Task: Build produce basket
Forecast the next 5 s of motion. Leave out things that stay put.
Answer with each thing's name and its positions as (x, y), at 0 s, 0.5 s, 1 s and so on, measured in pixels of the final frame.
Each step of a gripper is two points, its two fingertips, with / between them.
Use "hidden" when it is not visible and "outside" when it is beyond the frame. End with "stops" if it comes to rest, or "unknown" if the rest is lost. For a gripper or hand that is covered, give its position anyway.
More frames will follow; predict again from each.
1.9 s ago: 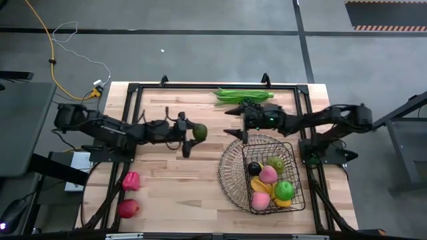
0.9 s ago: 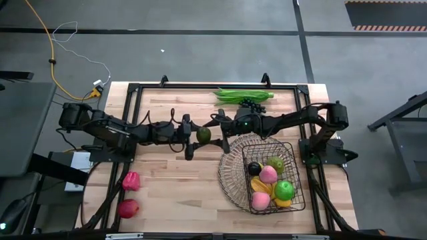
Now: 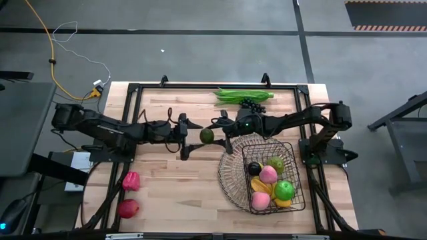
green avocado: (207, 136) (231, 125) (236, 134) (242, 142) (249, 151) (257, 160) (263, 166) (263, 165) (263, 164) (262, 162) (262, 158)
robot's left gripper: (203, 128)/(205, 145) (184, 122)/(185, 139) (180, 121)/(181, 139) (180, 121)/(181, 138) (180, 120)/(181, 138) stops
robot's right gripper: (208, 142)/(206, 131) (230, 131)/(231, 119) (239, 131)/(240, 118) (243, 144)/(240, 133) (251, 154)/(249, 143) (259, 161)/(258, 151) (265, 171)/(261, 160) (265, 170)/(261, 158) (265, 171)/(261, 158) (263, 168)/(260, 156) (262, 164)/(260, 150)

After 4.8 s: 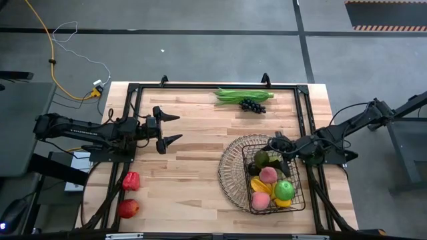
robot's right gripper: (262, 164)/(260, 151) (263, 167)/(261, 152) (254, 145)/(256, 127) (242, 134)/(241, 117) (235, 133)/(236, 117) (235, 130)/(236, 115) (244, 108)/(256, 100) (247, 107)/(259, 103) (249, 108)/(255, 106) stops

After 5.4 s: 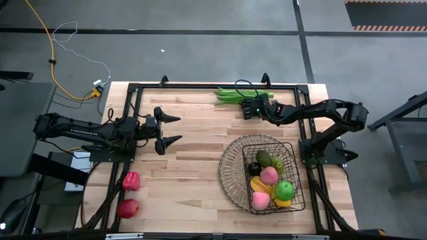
dark grape bunch: (252, 106) (252, 106) (252, 105) (252, 104) (243, 104) (232, 116) (229, 122) (237, 142) (256, 176) stops
robot's right gripper: (251, 107)/(255, 106) (253, 106)/(254, 106) (252, 106)/(253, 105) (251, 104)/(252, 104) (248, 102)/(248, 102) (236, 116)/(236, 116) (236, 116)/(236, 116) (238, 138)/(238, 138) (264, 174)/(264, 174) stops

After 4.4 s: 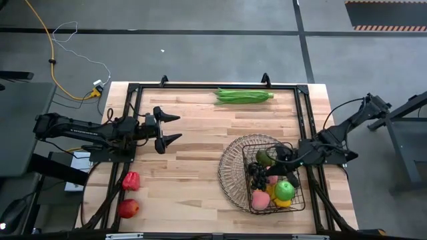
robot's left gripper: (180, 118)/(182, 134) (180, 118)/(182, 134) (180, 118)/(182, 134) (180, 118)/(182, 134) (180, 118)/(182, 134) (180, 118)/(182, 134) (181, 119)/(182, 136) (172, 134)/(178, 146) (133, 163)/(144, 174) (122, 174)/(135, 184) (124, 177)/(136, 187)
robot's right gripper: (266, 174)/(266, 174) (266, 173)/(265, 172) (254, 156)/(254, 150) (249, 125)/(251, 120) (244, 121)/(245, 116) (244, 117)/(246, 113) (251, 103)/(254, 101) stops

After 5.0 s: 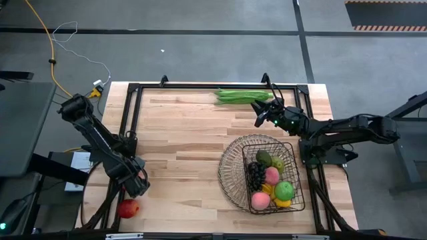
red bell pepper: (131, 181) (132, 181) (148, 175) (187, 157) (200, 137) (200, 133) stops
robot's left gripper: (124, 177)/(136, 187) (127, 176)/(138, 187) (137, 175)/(144, 183) (188, 153)/(189, 165) (206, 131)/(205, 144) (203, 129)/(202, 142) stops
robot's right gripper: (251, 103)/(254, 101) (251, 103)/(254, 101) (251, 103)/(254, 101) (250, 104)/(254, 101) (247, 110)/(250, 107) (244, 118)/(245, 114) (238, 124)/(238, 118) (217, 133)/(218, 120) (201, 138)/(202, 125) stops

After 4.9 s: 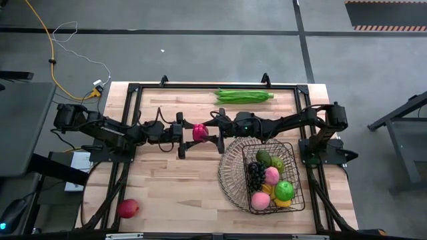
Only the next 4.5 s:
red bell pepper: (200, 133) (200, 133) (208, 137) (225, 131) (238, 133) (244, 145) (268, 160) (275, 159) (279, 158) (278, 156)
robot's left gripper: (201, 127)/(203, 140) (201, 127)/(203, 140) (195, 123)/(198, 139) (182, 120)/(183, 136) (180, 119)/(180, 137) stops
robot's right gripper: (200, 138)/(201, 127) (200, 137)/(201, 128) (207, 139)/(207, 129) (224, 132)/(225, 122) (240, 129)/(241, 119) (246, 145)/(243, 136) (268, 160)/(267, 152) (276, 158)/(282, 153) stops

